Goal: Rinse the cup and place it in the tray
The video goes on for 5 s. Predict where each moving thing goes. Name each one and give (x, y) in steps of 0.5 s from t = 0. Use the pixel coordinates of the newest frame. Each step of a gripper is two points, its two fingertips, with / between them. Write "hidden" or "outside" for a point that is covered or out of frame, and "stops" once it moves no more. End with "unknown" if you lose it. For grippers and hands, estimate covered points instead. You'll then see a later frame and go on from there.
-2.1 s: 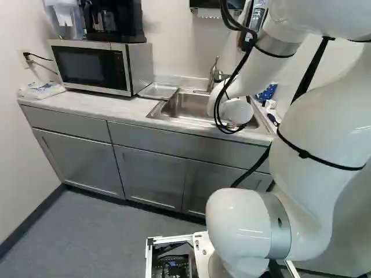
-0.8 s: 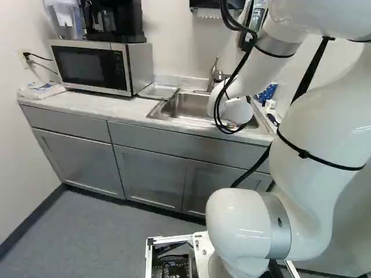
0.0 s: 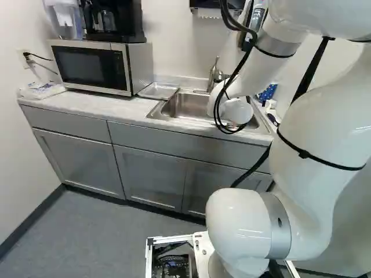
dark blue cup: hidden hidden hidden hidden hidden hidden (183, 83) (178, 80) (175, 80) stops
robot gripper: (211, 100)/(224, 101) (209, 100)/(223, 101) (205, 98)/(218, 100) (197, 94)/(211, 95) (190, 89)/(203, 90) (182, 84)/(195, 86) (177, 81)/(190, 82) (172, 79)/(185, 80) (169, 78)/(182, 80) (169, 78)/(181, 83) (170, 76)/(179, 86)

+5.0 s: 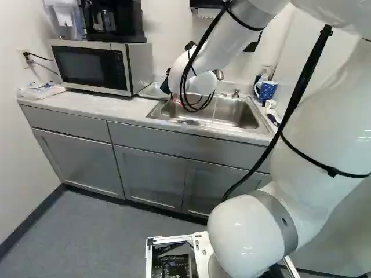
robot gripper: (170, 76)/(179, 86) (170, 74)/(177, 86) (171, 73)/(175, 86) (172, 73)/(173, 86) stops

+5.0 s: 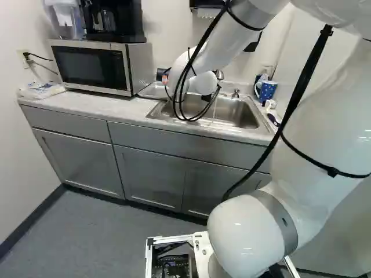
robot gripper: (174, 72)/(170, 85) (173, 72)/(172, 86) (171, 73)/(175, 86) (170, 74)/(177, 86) (170, 76)/(179, 86) (169, 77)/(181, 84) (169, 78)/(182, 81) (169, 78)/(182, 79) (168, 77)/(181, 79) (166, 77)/(178, 78) (162, 79)/(174, 80)

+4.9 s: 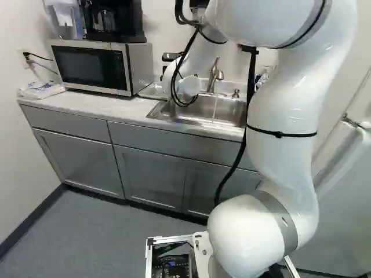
robot gripper: (163, 79)/(175, 80) (160, 80)/(172, 81) (158, 81)/(170, 82) (158, 81)/(171, 82) (155, 81)/(174, 83) (154, 78)/(175, 80) (154, 74)/(175, 75) (154, 68)/(175, 69) (155, 62)/(176, 63) (159, 58)/(180, 59) (164, 54)/(185, 56)

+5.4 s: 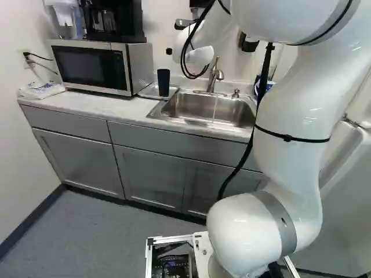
robot gripper: (169, 51)/(190, 53) (175, 47)/(197, 49) (180, 44)/(202, 46) (188, 42)/(209, 45) (193, 46)/(214, 48) (204, 49)/(215, 50) (211, 52)/(215, 52) (212, 53)/(215, 53) (213, 53)/(215, 54) (213, 54)/(216, 55) (214, 56)/(217, 56)

